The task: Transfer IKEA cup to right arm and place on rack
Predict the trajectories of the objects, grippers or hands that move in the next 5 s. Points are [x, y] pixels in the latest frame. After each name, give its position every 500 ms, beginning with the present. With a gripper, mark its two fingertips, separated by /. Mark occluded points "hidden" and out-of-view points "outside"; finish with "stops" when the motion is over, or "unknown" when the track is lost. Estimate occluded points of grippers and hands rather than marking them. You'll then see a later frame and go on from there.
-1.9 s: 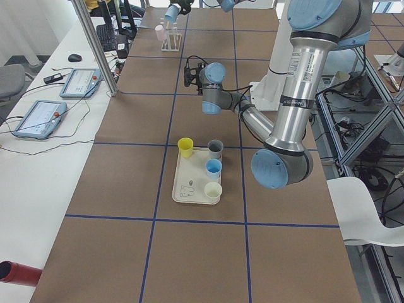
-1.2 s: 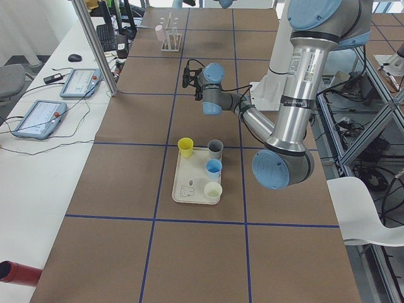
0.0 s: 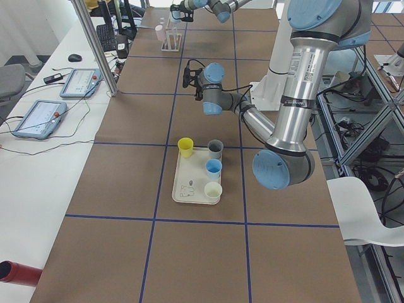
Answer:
light blue cup: [177, 15] [176, 18] [176, 20] [176, 22] [176, 25] stops
robot's left gripper: [196, 95]/[198, 79] [196, 95]/[198, 79] [196, 95]/[198, 79] [196, 95]/[198, 79] [196, 96]/[198, 79] [188, 110]/[194, 94] [181, 134]/[190, 120] [189, 152]/[199, 138] [193, 169]/[202, 154] [197, 174]/[206, 159] [202, 177]/[211, 163]
robot's right gripper: [180, 11]/[172, 10] [179, 14]/[172, 14] [179, 15]/[172, 15] [181, 16]/[171, 15] [178, 17]/[168, 14] [182, 29]/[172, 20] [186, 42]/[178, 31] [190, 49]/[184, 41] [192, 51]/[186, 43] [193, 52]/[187, 44] [195, 54]/[188, 46]

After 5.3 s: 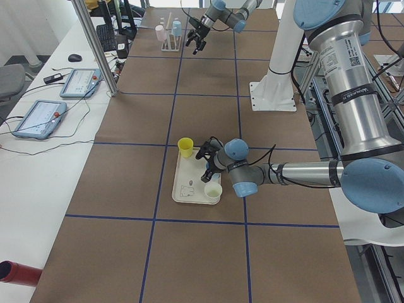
blue cup: [214, 169] [212, 164] [210, 160] [198, 132] [188, 100] [192, 56] [194, 44] [196, 45] [198, 45] [199, 46] [200, 48]
robot's left gripper: [203, 178]/[211, 165] [206, 172]/[208, 169] [206, 167]/[206, 167] [190, 152]/[190, 152] [185, 107]/[185, 107] [194, 65]/[194, 64] [205, 49]/[205, 48] [201, 52]/[201, 51] [199, 54]/[199, 54] [201, 56]/[201, 55] [203, 56]/[203, 56]
robot's right gripper: [195, 54]/[188, 46] [195, 54]/[188, 47] [194, 54]/[188, 47] [194, 55]/[187, 47] [192, 56]/[185, 48] [197, 58]/[187, 51] [204, 58]/[192, 51] [208, 57]/[196, 50] stops

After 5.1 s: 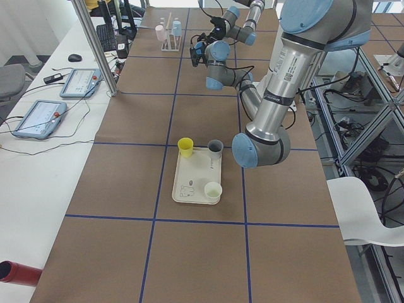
blue cup: [201, 48] [201, 48] [202, 49] [202, 49] [198, 47] [184, 41] [169, 34] [165, 26] [161, 16] [159, 11] [160, 15]
robot's left gripper: [204, 56]/[203, 56] [205, 58]/[205, 58] [205, 59]/[205, 59] [205, 59]/[204, 57] [201, 65]/[200, 52] [198, 77]/[199, 60] stops
robot's right gripper: [211, 57]/[198, 50] [211, 57]/[199, 50] [211, 57]/[200, 51] [209, 57]/[200, 52] [206, 56]/[197, 51] [188, 53]/[180, 45] [174, 39]/[167, 31] [166, 18]/[159, 12] [163, 8]/[155, 5] [164, 8]/[156, 6] [164, 11]/[157, 10]

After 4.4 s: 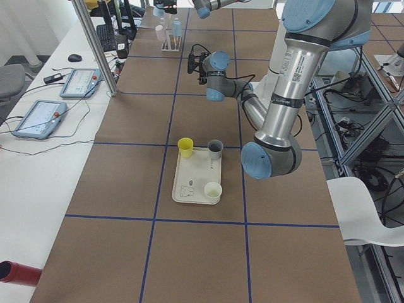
blue cup: [159, 9] [160, 14] [160, 18] [161, 20] [161, 22] [161, 24] stops
robot's left gripper: [199, 79]/[201, 62] [199, 79]/[201, 62] [199, 79]/[201, 62] [199, 79]/[201, 62] [199, 79]/[201, 62] [199, 78]/[201, 62] [199, 78]/[200, 61] [200, 81]/[203, 64] [192, 103]/[200, 87] [181, 126]/[190, 112] [173, 143]/[181, 129]
robot's right gripper: [163, 7]/[156, 5] [164, 11]/[157, 10] [165, 13]/[158, 13] [166, 15]/[158, 15] [166, 18]/[158, 18] [165, 18]/[157, 18] [164, 17]/[154, 16] [163, 19]/[153, 13] [170, 26]/[160, 15] [182, 42]/[175, 31] [190, 52]/[184, 43]

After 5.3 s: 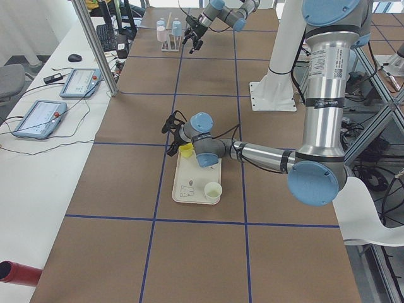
yellow cup: [186, 147] [186, 147] [185, 147] [185, 145] [184, 129] [185, 107] [190, 79] [194, 50] [197, 52] [199, 54] [200, 56]
robot's left gripper: [169, 151]/[177, 137] [171, 155]/[179, 141] [176, 157]/[184, 143] [180, 151]/[182, 148] [182, 139]/[183, 139] [182, 114]/[182, 113] [186, 79]/[186, 78] [195, 58]/[195, 58] [197, 59]/[197, 59] [200, 63]/[200, 62] [198, 65]/[198, 65]
robot's right gripper: [191, 53]/[185, 45] [191, 53]/[185, 45] [191, 53]/[184, 45] [191, 54]/[185, 45] [191, 54]/[185, 45] [191, 58]/[184, 49] [195, 67]/[186, 59] [202, 68]/[191, 60] [209, 67]/[198, 60] stops

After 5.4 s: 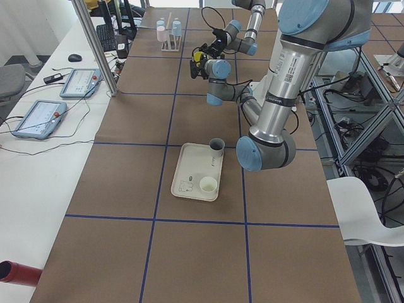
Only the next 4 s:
yellow cup: [200, 57] [201, 58] [202, 59] [202, 61] [202, 61] [201, 60] [198, 57] [188, 48] [176, 35]
robot's left gripper: [200, 66]/[200, 66] [202, 67]/[202, 66] [203, 68]/[203, 68] [203, 69]/[203, 68] [203, 69]/[203, 68] [201, 74]/[202, 60] [196, 78]/[198, 62] [191, 87]/[194, 70] [191, 88]/[194, 72]
robot's right gripper: [211, 66]/[199, 59] [211, 66]/[199, 59] [211, 66]/[199, 59] [210, 66]/[199, 59] [209, 65]/[200, 60] [207, 66]/[199, 61] [202, 62]/[194, 56] [195, 58]/[188, 52] [182, 41]/[176, 32]

